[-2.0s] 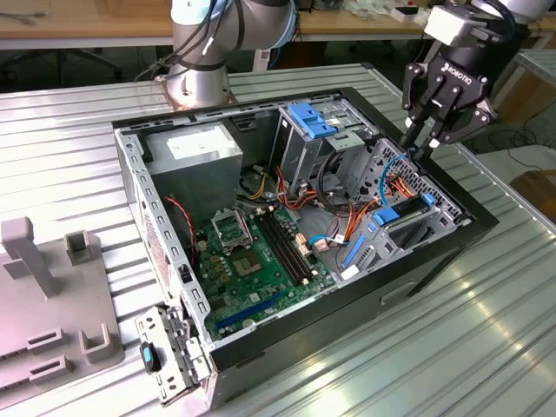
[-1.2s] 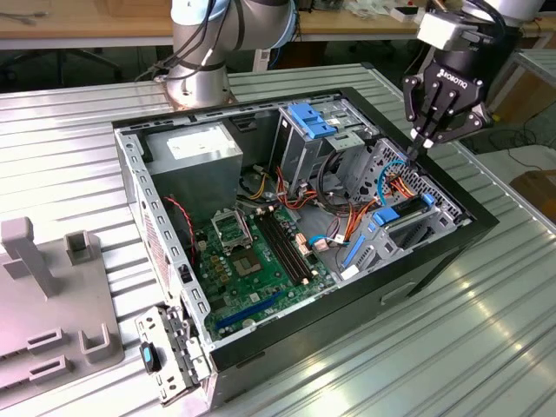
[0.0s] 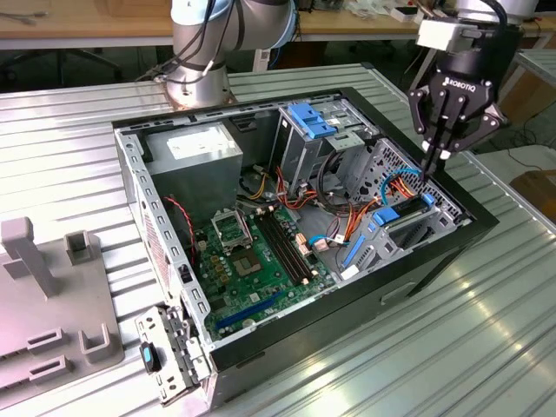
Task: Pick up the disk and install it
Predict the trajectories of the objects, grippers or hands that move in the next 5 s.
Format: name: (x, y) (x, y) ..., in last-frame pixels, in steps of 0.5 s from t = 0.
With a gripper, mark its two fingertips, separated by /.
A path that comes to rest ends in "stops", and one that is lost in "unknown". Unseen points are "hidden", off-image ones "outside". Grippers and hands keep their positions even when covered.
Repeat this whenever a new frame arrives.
gripper: (432, 168)/(437, 170) (424, 170)/(435, 176) (417, 175)/(433, 183) (420, 179)/(427, 183) (420, 181)/(425, 184) (419, 184)/(423, 186) (418, 186)/(421, 188) (415, 187)/(419, 190) stops

